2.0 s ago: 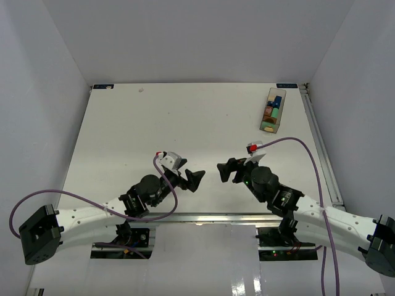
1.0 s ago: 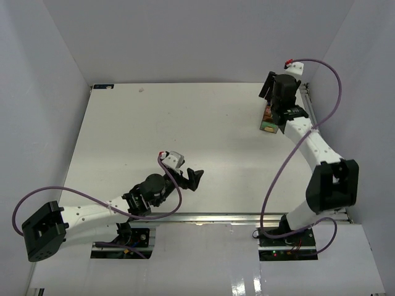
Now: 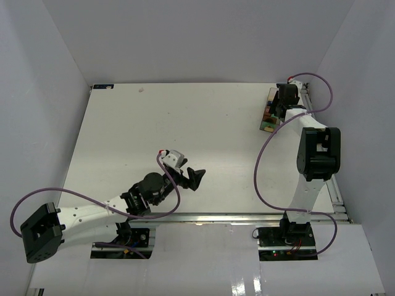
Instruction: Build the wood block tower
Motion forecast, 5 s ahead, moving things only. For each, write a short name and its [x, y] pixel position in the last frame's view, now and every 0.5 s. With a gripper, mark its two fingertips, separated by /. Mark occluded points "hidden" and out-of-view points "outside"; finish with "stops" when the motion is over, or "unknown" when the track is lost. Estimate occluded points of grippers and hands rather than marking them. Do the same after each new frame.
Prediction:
clear plastic box: [273, 110] [272, 110] [253, 123] [229, 150] [227, 153] [223, 157] stops
green cylinder: hidden hidden hidden hidden [230, 152] [224, 154] hidden [173, 173] [177, 171] [181, 170] [185, 169]
green cylinder: [268, 125] [267, 125] [253, 136] hidden hidden hidden hidden hidden hidden [231, 173] [231, 173]
blue rectangular block: hidden hidden hidden [230, 136] [229, 137] [223, 140] [222, 142] [222, 142] hidden hidden hidden
blue notched block: [273, 104] [272, 104] hidden hidden [225, 146] hidden hidden hidden hidden hidden hidden
brown rectangular block: [268, 112] [267, 111] [250, 122] hidden hidden hidden hidden hidden hidden hidden hidden
brown arch block: [270, 119] [268, 118] [253, 129] hidden hidden hidden hidden hidden hidden hidden hidden
robot's left gripper: [188, 159]/[205, 169] [189, 160]/[205, 170] [184, 158]/[200, 165] [174, 159]/[187, 159] [163, 163]/[175, 158] [156, 161]/[168, 155] [157, 159]/[169, 153] [168, 168]/[168, 168] [165, 176]/[165, 176] [165, 174]/[165, 174] [168, 166]/[168, 166]
robot's right gripper: [275, 111]/[285, 114] [277, 117]/[280, 117] [255, 129]/[255, 129] [237, 150]/[237, 150] [234, 156]/[234, 156] [222, 162]/[225, 160] [217, 165]/[223, 159] [202, 158]/[215, 150] [213, 148]/[233, 138] [219, 155]/[237, 146] [219, 161]/[233, 155]

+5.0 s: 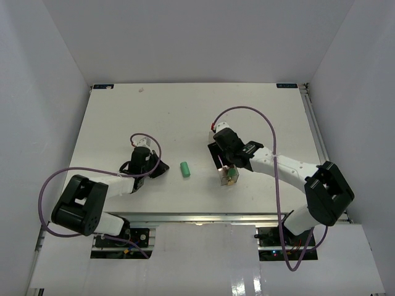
clear plastic box: [223, 158] [223, 157] [223, 152] [221, 150] [229, 150] [238, 143] [244, 138] [247, 139] [260, 137] [257, 125] [277, 115]
green cylinder: [185, 169] [188, 168] [190, 168] [191, 167] [190, 166] [190, 166] [192, 168] [196, 171] [198, 174] [200, 177] [204, 180]
green cylinder: [231, 173] [232, 172] [221, 169] [204, 173] [201, 186] [198, 199] [199, 203] [204, 198] [210, 191] [214, 185] [218, 181]
robot's left gripper: [168, 167]/[168, 167] [170, 163]/[170, 163] [170, 163]/[170, 163] [167, 161]/[167, 161] [166, 161]/[166, 161] [185, 191]/[185, 191] [194, 212]/[194, 212] [196, 206]/[196, 206] [184, 174]/[184, 174] [177, 164]/[177, 164] [179, 162]/[179, 162]
robot's right gripper: [219, 161]/[233, 154] [220, 160]/[233, 155] [214, 154]/[226, 149] [213, 154]/[223, 149] [216, 155]/[226, 149] [238, 144]/[250, 140] [238, 142]/[252, 138] [238, 141]/[252, 138] [260, 137]/[272, 140] [261, 124]/[270, 128] [279, 115]/[289, 121]

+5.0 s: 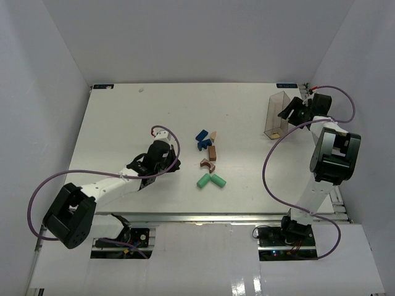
green cylinder: [204, 180] [206, 181] [208, 183] [209, 184] [209, 184] hidden [202, 175] [200, 178] [201, 179] [198, 176] [196, 174]
green cylinder: [218, 181] [220, 179] [220, 179] [220, 179] [220, 179] [220, 179] [224, 178] [229, 178] [235, 178] [239, 178] [241, 178]
robot's left gripper: [179, 162]/[179, 162] [180, 161]/[180, 161] [173, 160]/[182, 160] [190, 168]/[201, 173] [203, 178]/[212, 183] [204, 182]/[209, 185] [199, 175]/[204, 178] [201, 178]/[205, 182] [201, 180]/[205, 184] [198, 177]/[202, 182] [195, 174]/[199, 178]
robot's right gripper: [278, 115]/[288, 121] [283, 113]/[298, 121] [245, 130]/[261, 129] [234, 170]/[245, 167] [233, 166]/[244, 163] [234, 163]/[245, 160] [224, 169]/[235, 164] [205, 172]/[213, 165] [203, 175]/[207, 172] [202, 173]/[209, 168] [231, 161]/[242, 160]

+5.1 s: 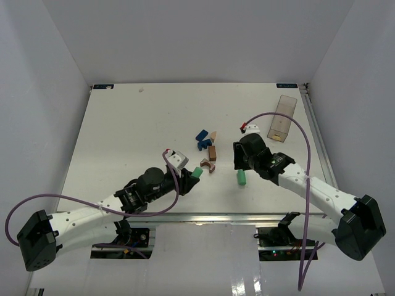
green cylinder: [196, 174] [197, 179] [197, 180] [197, 181] [192, 163] [186, 137] [191, 149] hidden hidden hidden [194, 149]
green cylinder: [241, 178] [239, 178] [236, 178] [233, 178] [231, 178] stops
robot's left gripper: [194, 174]/[199, 178] [196, 179]/[200, 184] [198, 181]/[202, 187] [198, 181]/[202, 187] [187, 172]/[201, 184] [150, 167]/[168, 163] [145, 165]/[162, 161] stops
robot's right gripper: [235, 161]/[245, 160] [218, 162]/[229, 158] [203, 171]/[209, 166] [197, 180]/[200, 177] [196, 169]/[201, 167] [184, 136]/[190, 133] [189, 147]/[194, 144] [196, 142]/[201, 139] [191, 147]/[197, 144] [190, 150]/[198, 146] [192, 143]/[206, 136]

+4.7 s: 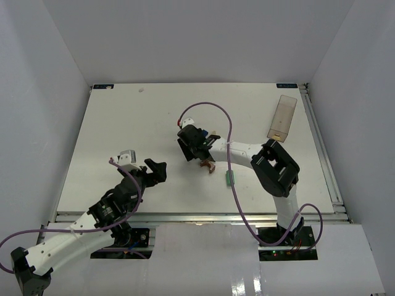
green cylinder: [230, 178] [230, 178] [232, 179] hidden hidden [204, 194] hidden hidden [197, 188] [185, 167] [176, 154]
robot's left gripper: [146, 166]/[164, 163] [146, 166]/[164, 162] [149, 165]/[167, 163] [155, 165]/[171, 164] [185, 170]/[197, 174] [195, 180]/[203, 183] [196, 187]/[203, 191] [198, 191]/[203, 194] [200, 193]/[203, 194] [180, 159]/[186, 160] [168, 153]/[174, 153]
robot's right gripper: [190, 153]/[201, 147] [199, 141]/[213, 136] [228, 174]/[238, 171] [229, 179]/[235, 178] [209, 188]/[214, 183] [199, 197]/[204, 191] [198, 195]/[203, 189] [198, 195]/[203, 189] [198, 197]/[206, 188] [200, 194]/[217, 178] [216, 190]/[235, 177]

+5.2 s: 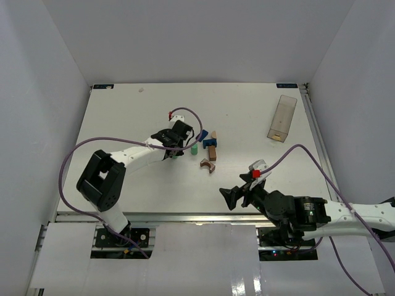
robot's left gripper: [170, 149]/[176, 150] [172, 145]/[177, 145] [173, 145]/[179, 145] [174, 145]/[180, 145] [177, 146]/[182, 147] [177, 146]/[183, 147] [173, 148]/[185, 149] [176, 143]/[181, 143] [163, 152]/[163, 152] [169, 151]/[169, 151] [170, 150]/[170, 150]

